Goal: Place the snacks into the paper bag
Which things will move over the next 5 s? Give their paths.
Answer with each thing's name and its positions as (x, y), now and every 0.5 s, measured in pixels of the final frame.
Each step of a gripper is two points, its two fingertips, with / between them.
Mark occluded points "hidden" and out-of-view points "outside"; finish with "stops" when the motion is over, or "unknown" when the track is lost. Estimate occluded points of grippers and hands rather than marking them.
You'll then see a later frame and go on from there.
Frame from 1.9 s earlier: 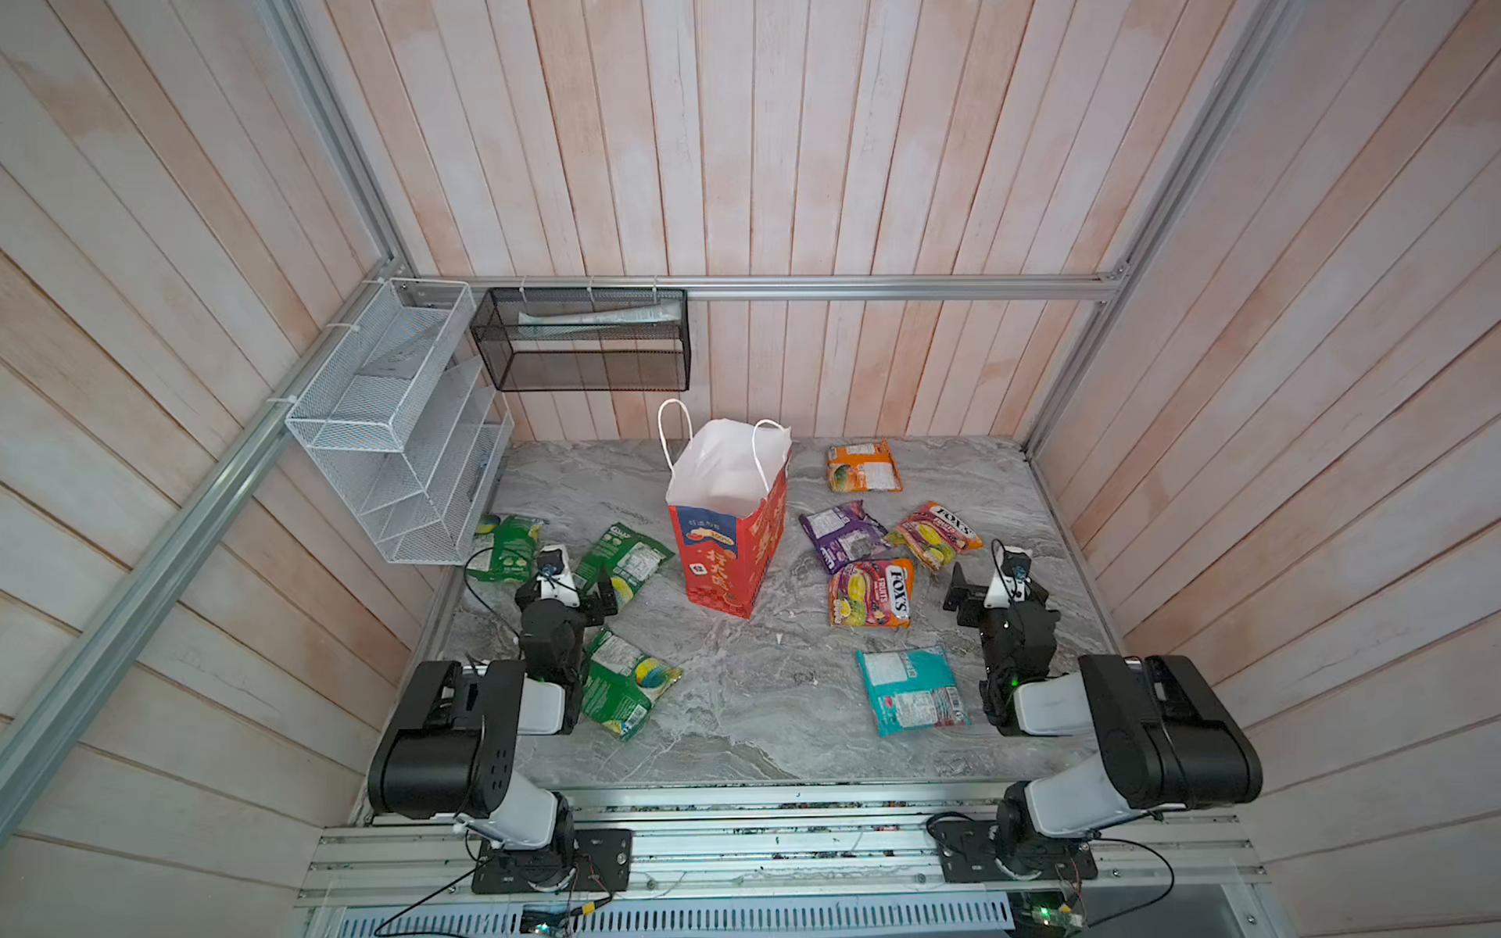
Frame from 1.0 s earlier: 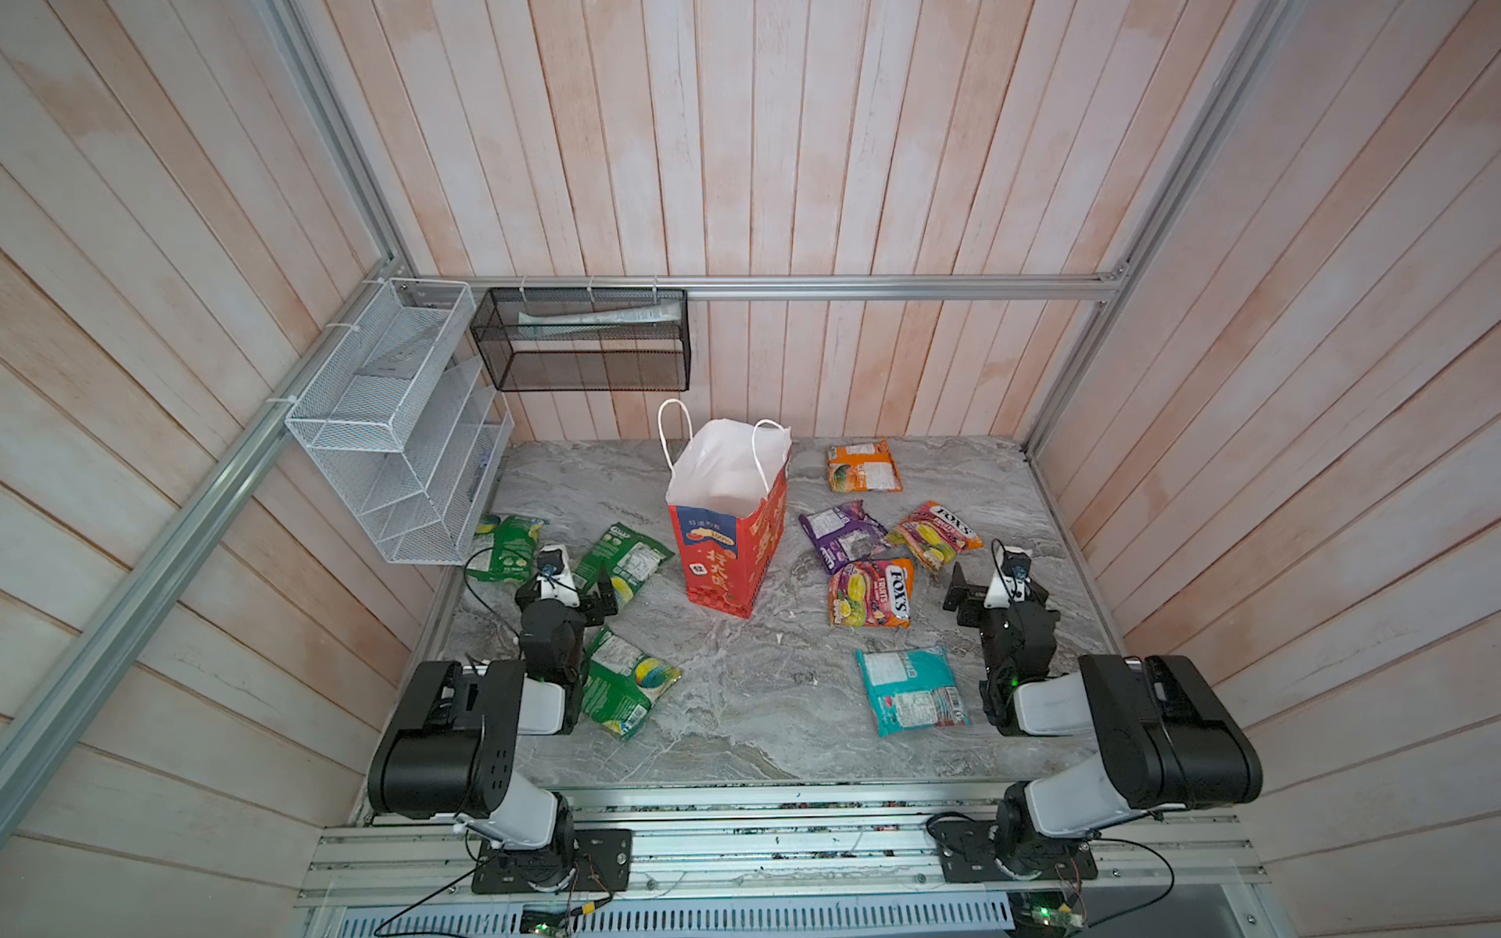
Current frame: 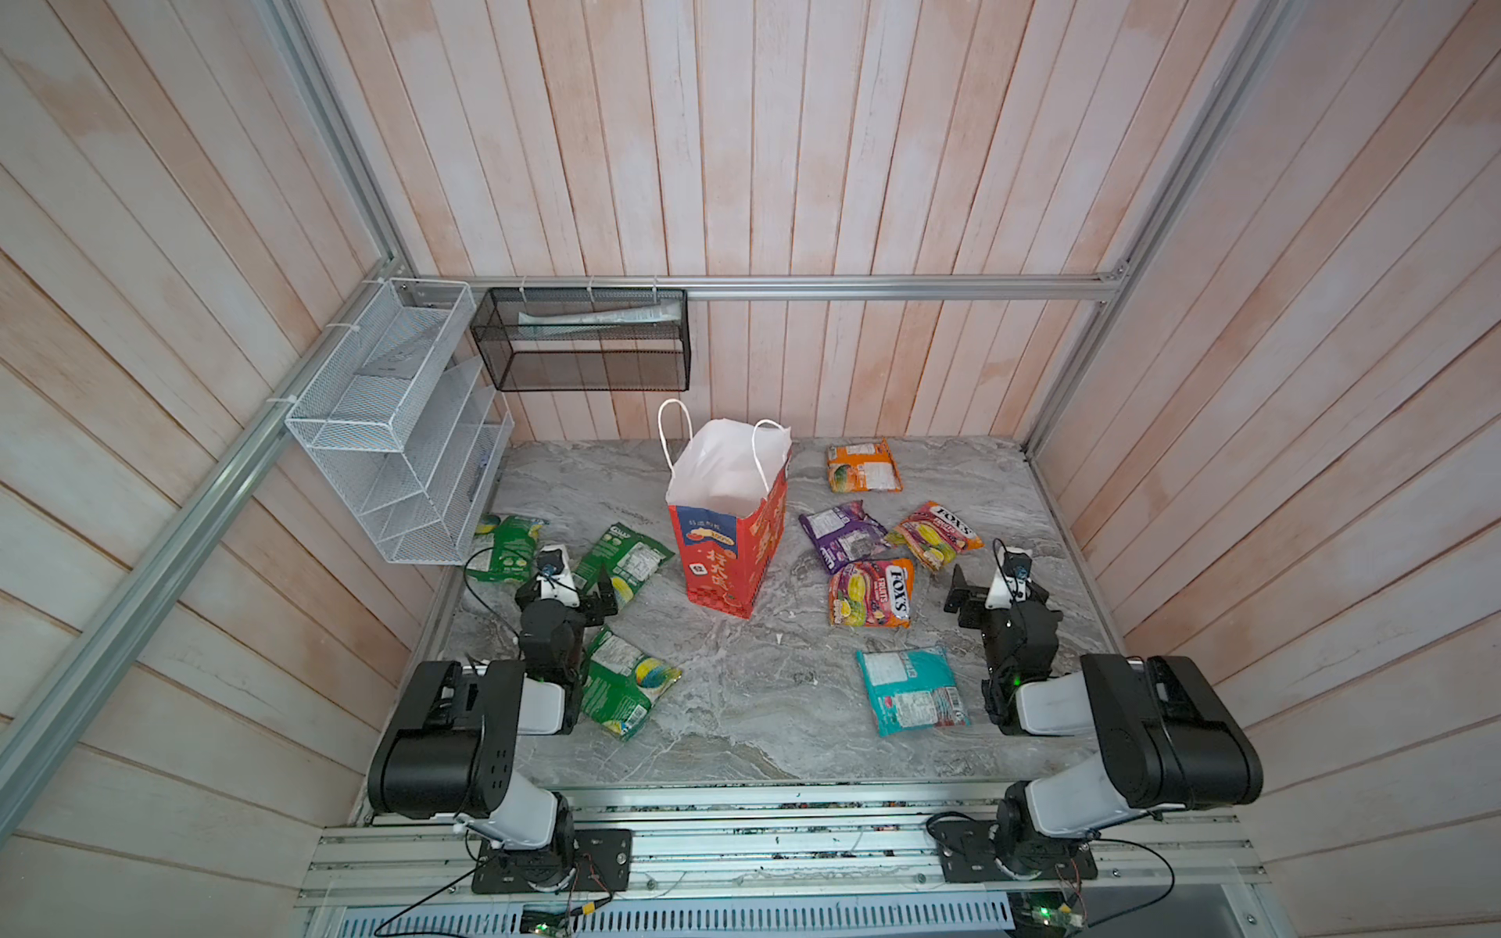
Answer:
red and white paper bag: (727, 514) (727, 514) (727, 514) (727, 514) (732, 514) (736, 542) (737, 570) (741, 577) stops
robot's left gripper: (545, 571)/(603, 565) (515, 530)/(569, 501) (601, 485)/(654, 465) (649, 454)/(704, 450) (687, 465)/(691, 465) (690, 500)/(691, 499) (683, 544)/(685, 543) (685, 554)/(686, 553) stops
robot's right gripper: (956, 568)/(1015, 574) (1015, 509)/(1071, 541) (990, 509)/(1032, 538) (917, 551)/(960, 570) (914, 556)/(960, 575) (905, 560)/(956, 580) (898, 582)/(944, 601) (886, 586)/(923, 600) (889, 592)/(906, 598) (892, 590)/(893, 590) (907, 578)/(908, 578)

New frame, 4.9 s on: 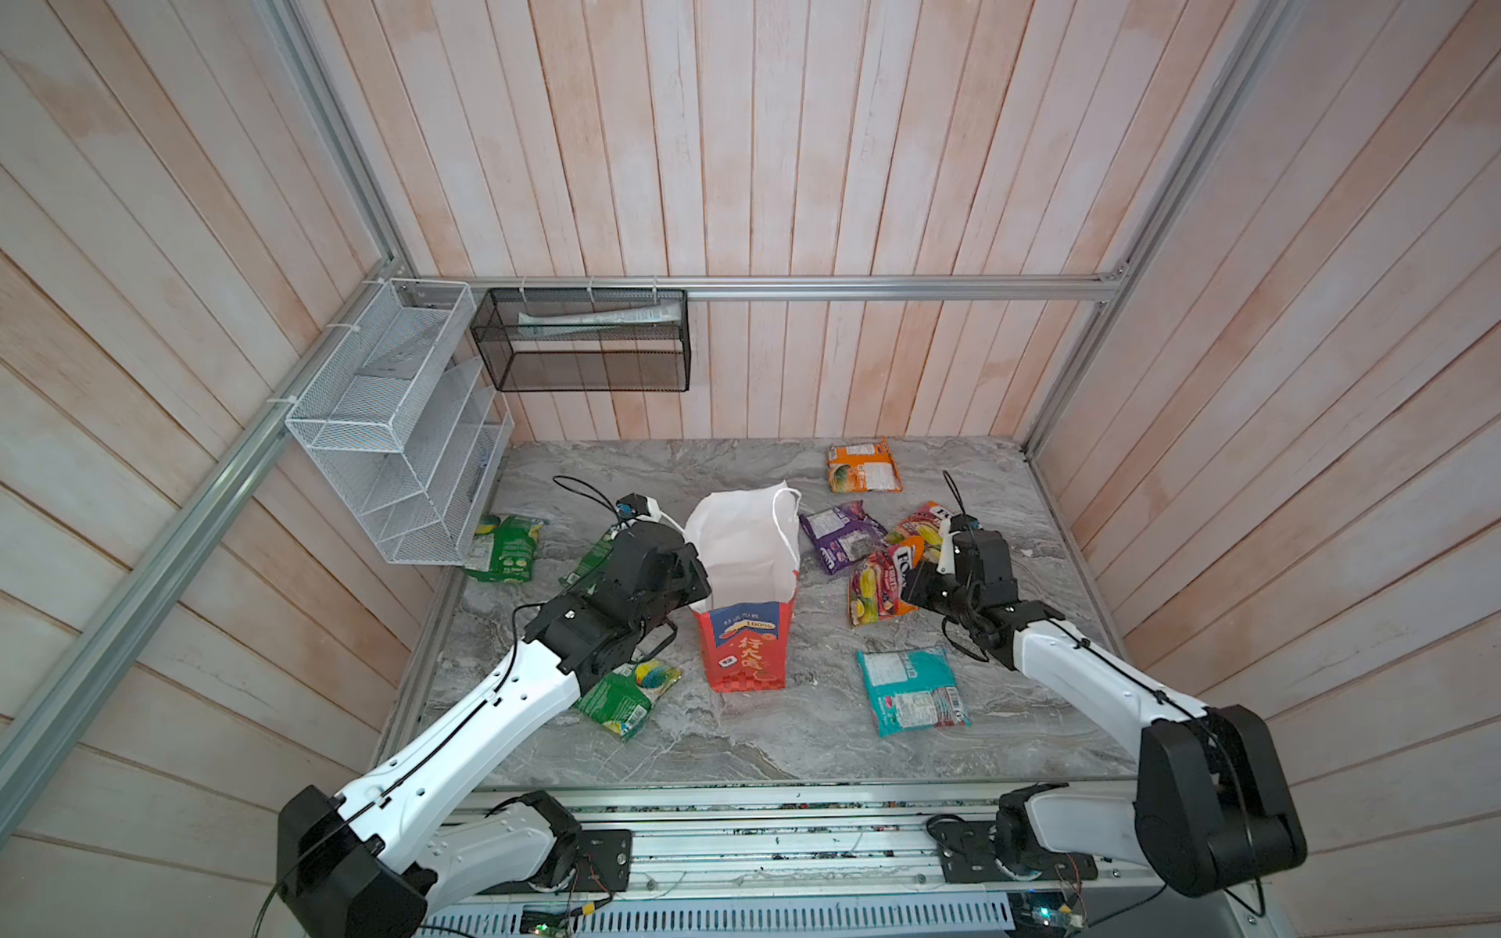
multicolored Fox's candy packet: (884, 584) (854, 603) (854, 603) (854, 602) (857, 606) (874, 596) (899, 543) (868, 482) (786, 498) (767, 536) (764, 561)
robot's right gripper: (907, 575)/(908, 576) (875, 595)/(902, 606) (860, 585)/(905, 601) (858, 580)/(895, 590) (869, 584)/(874, 585) (885, 570)/(891, 572) (928, 528)/(934, 530) (894, 447)/(902, 448) (777, 458)/(786, 458) (771, 495)/(780, 494) (741, 529)/(749, 526)

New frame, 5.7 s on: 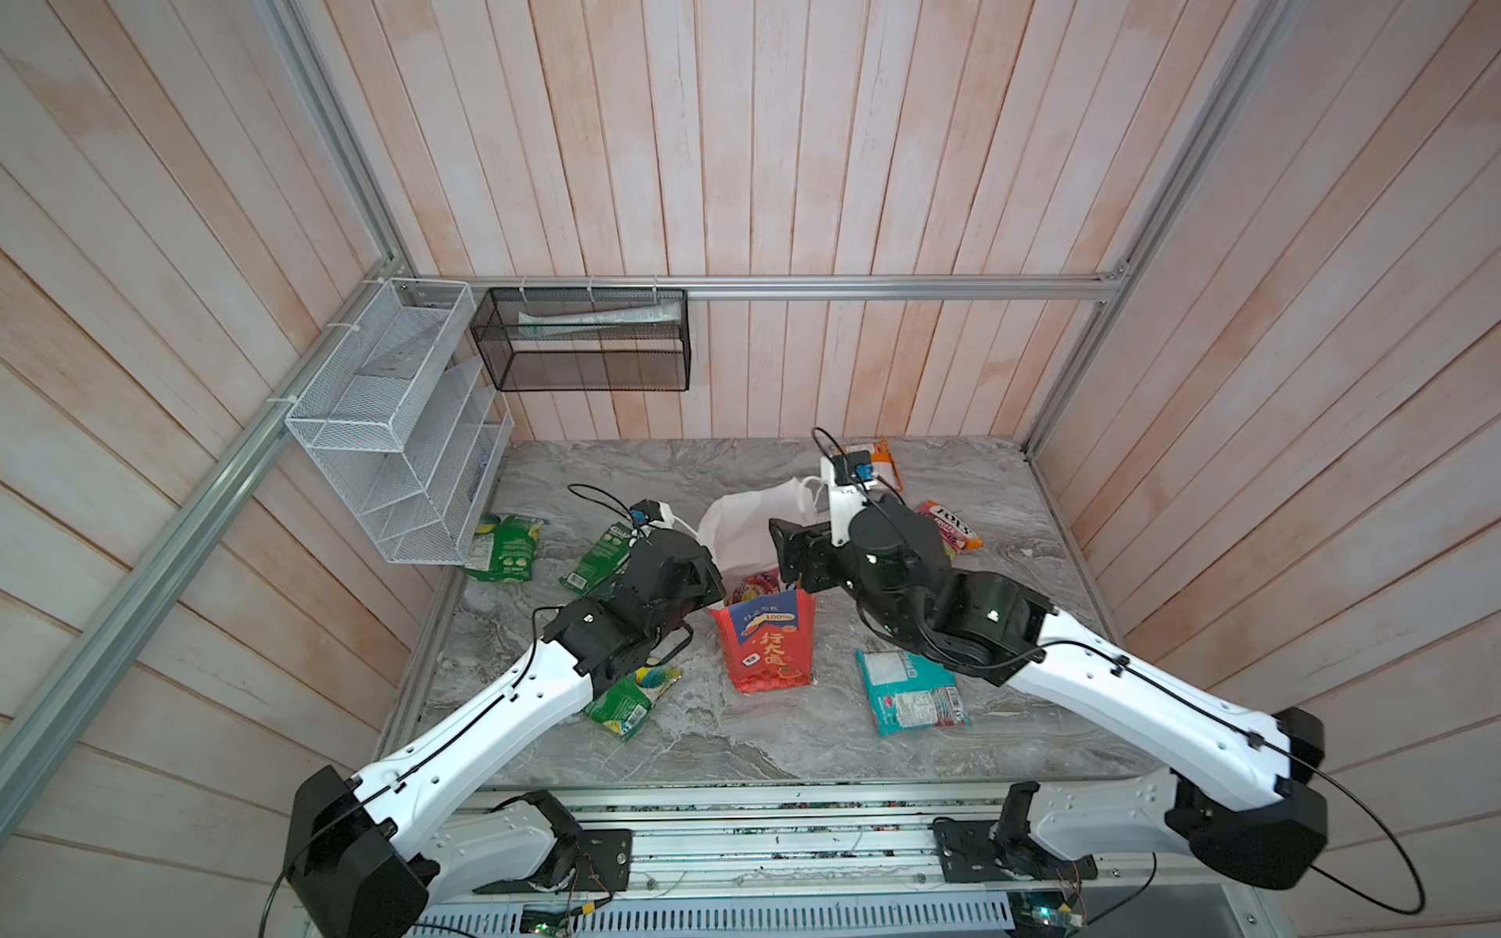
teal snack packet: (910, 689) (910, 689) (910, 689) (908, 687) (895, 670) (880, 645) (884, 647) (898, 640) (922, 624) (936, 536) (857, 496)
robot's right gripper: (770, 524)/(827, 510) (871, 576)/(931, 577) (919, 659)/(975, 686) (906, 696)/(960, 727) (892, 661)/(937, 687) (877, 642)/(902, 655) (888, 646)/(899, 651) (905, 640)/(916, 644) (928, 626)/(938, 630) (964, 534)/(973, 538) (846, 503)/(856, 502)

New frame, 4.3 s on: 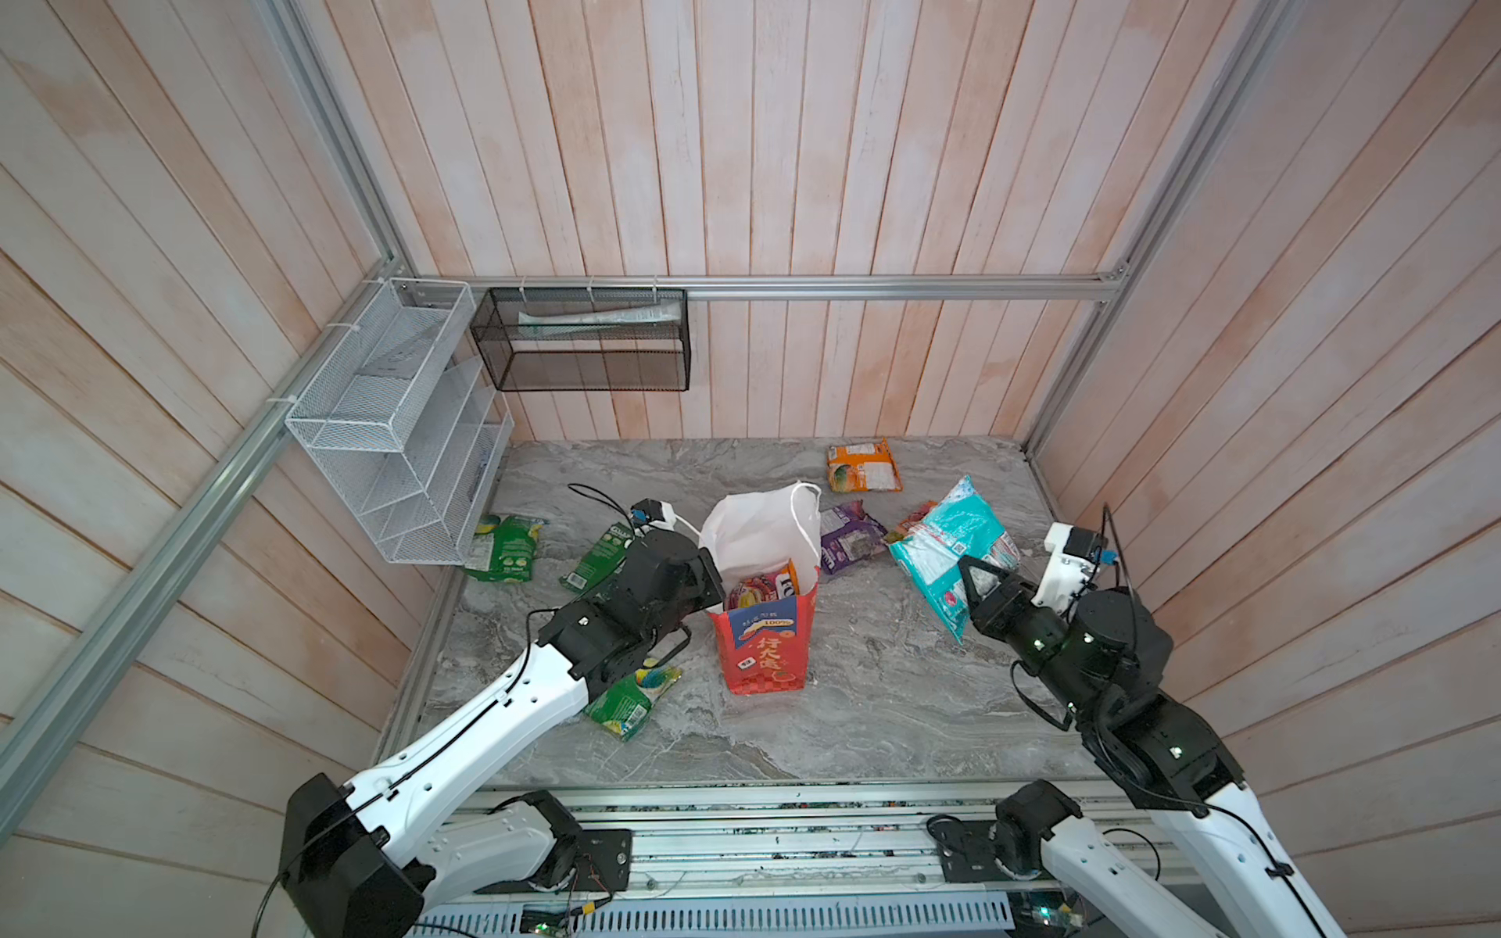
teal snack packet: (954, 556) (895, 499) (780, 491) (760, 482) (750, 489) (781, 512) (777, 525) (750, 589) stops
robot's right gripper: (962, 560)/(971, 565) (903, 503)/(913, 505) (780, 493)/(792, 492) (771, 478)/(785, 478) (750, 484)/(763, 484) (797, 517)/(810, 517) (790, 528)/(808, 526) (788, 524)/(828, 518) (892, 495)/(948, 512) (937, 523)/(977, 557) (921, 547)/(948, 584)

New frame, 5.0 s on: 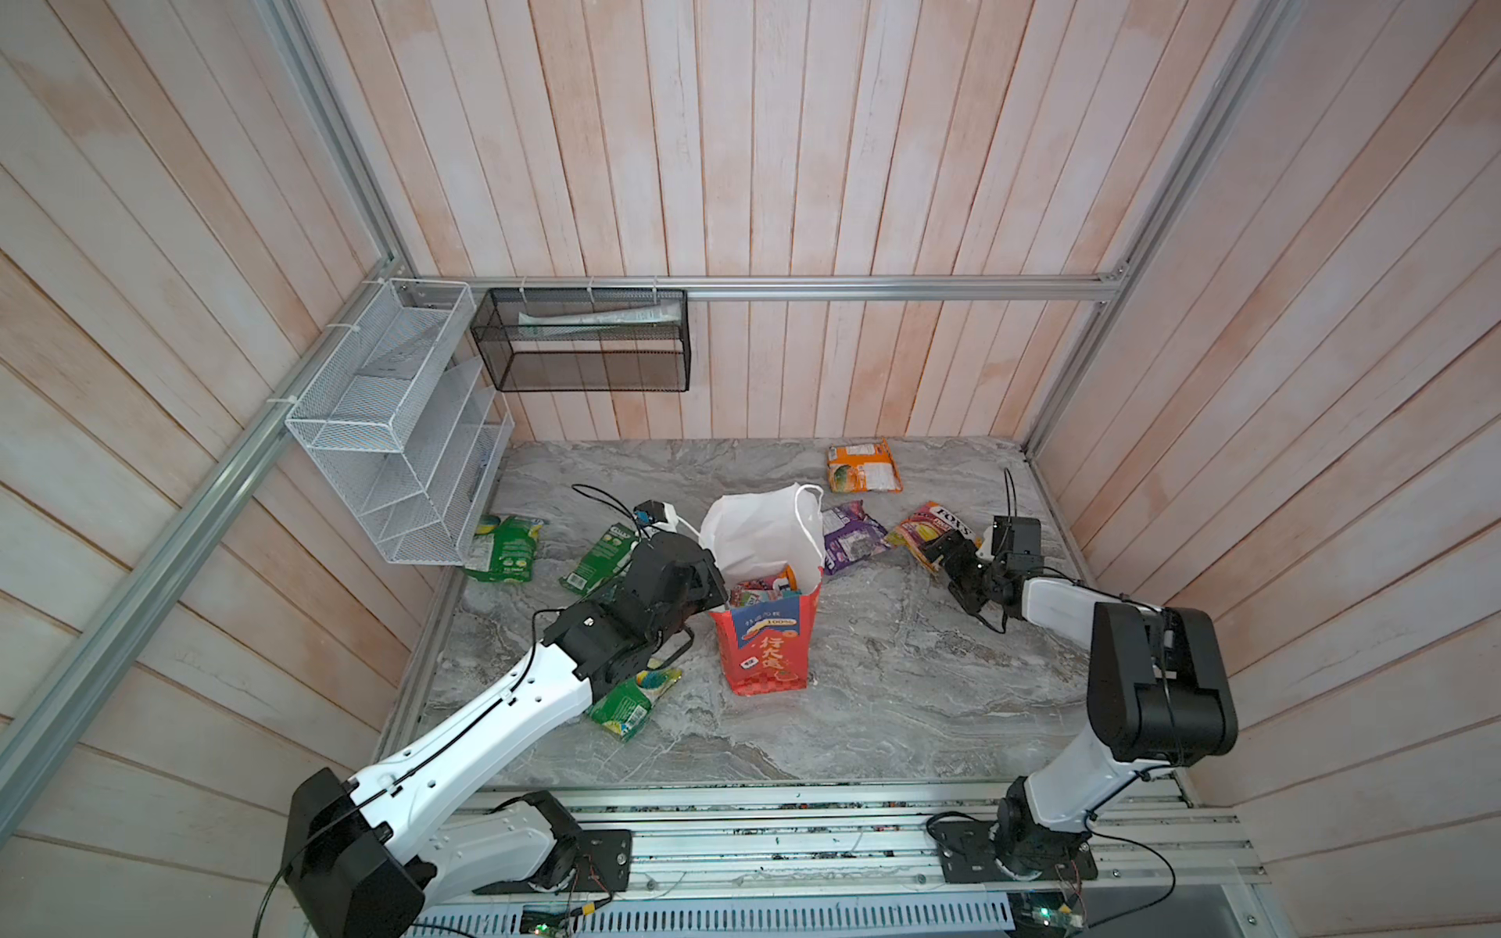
multicolored Fox's candy packet: (933, 537) (933, 537) (931, 536) (929, 535) (916, 502) (901, 464) (868, 435) (805, 455) (759, 471) (745, 489) (735, 507)
robot's right gripper: (921, 547)/(948, 584) (930, 534)/(949, 567) (927, 538)/(939, 563) (926, 543)/(929, 550) (960, 512)/(962, 515) (934, 465)/(938, 467) (865, 459)/(869, 459) (788, 485)/(793, 483) (759, 495)/(766, 493) (745, 501)/(752, 498) (732, 516)/(756, 505)

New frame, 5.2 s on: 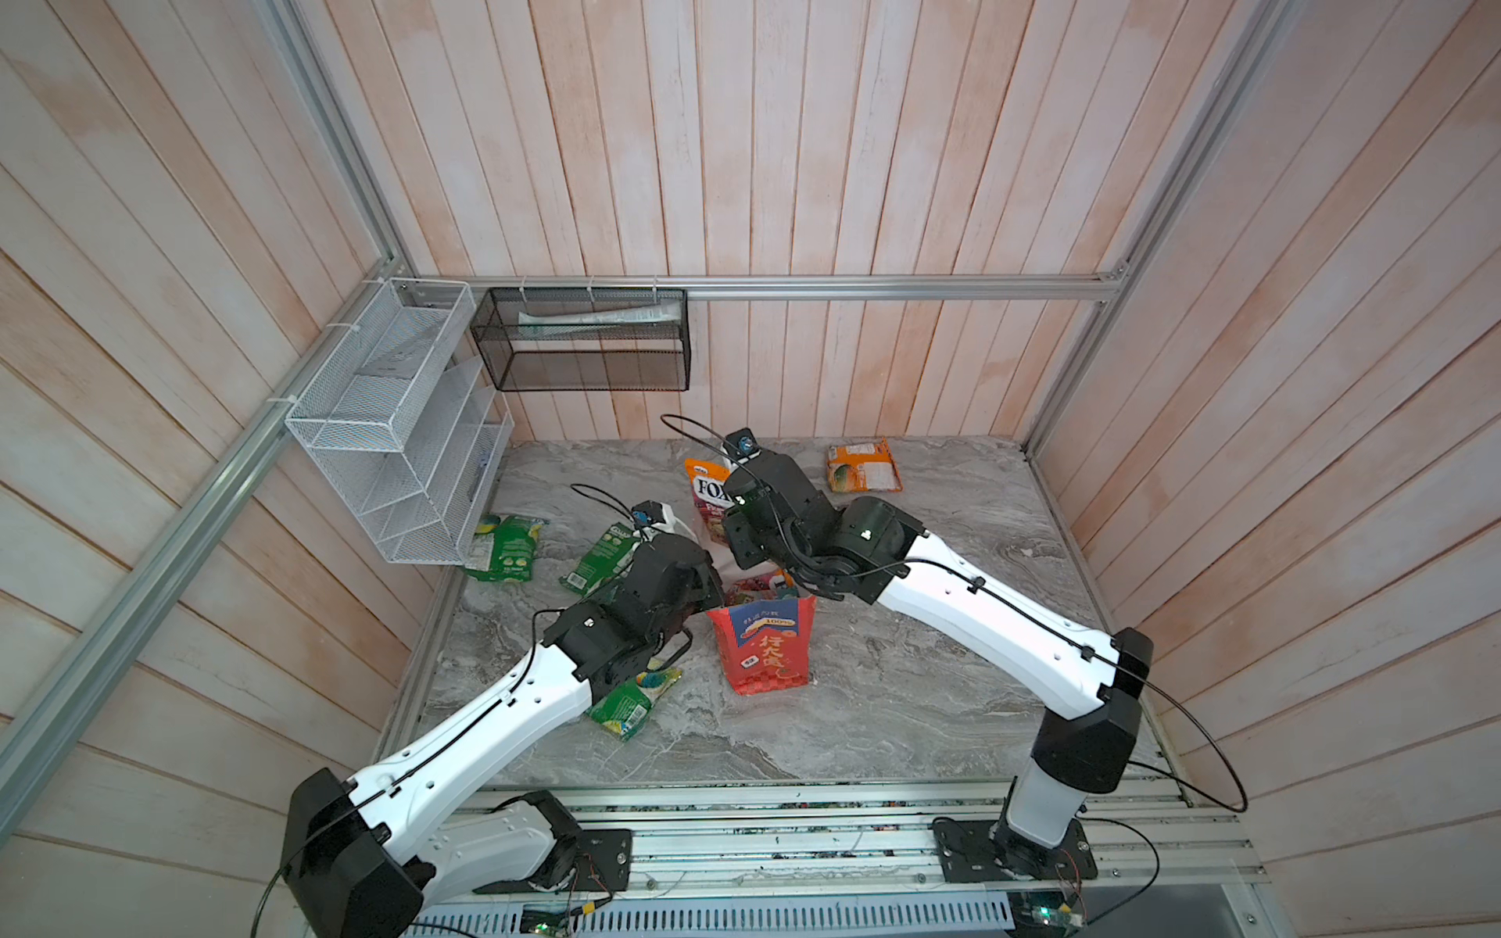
multicolored Fox's candy packet: (729, 509) (760, 585) stops
purple snack packet: hidden hidden (851, 537) (851, 537) (851, 537) (851, 537) (849, 536) (842, 534) (835, 531) (838, 546) (847, 572)
robot's right gripper: (731, 516)/(757, 504) (767, 489)/(819, 474) (775, 485)/(847, 471) (916, 445)/(975, 465) (895, 491)/(935, 517) (875, 527)/(907, 554) (870, 520)/(898, 545) (862, 515)/(886, 536) (862, 518)/(875, 531) (867, 531)/(867, 532) (888, 549)/(888, 550)

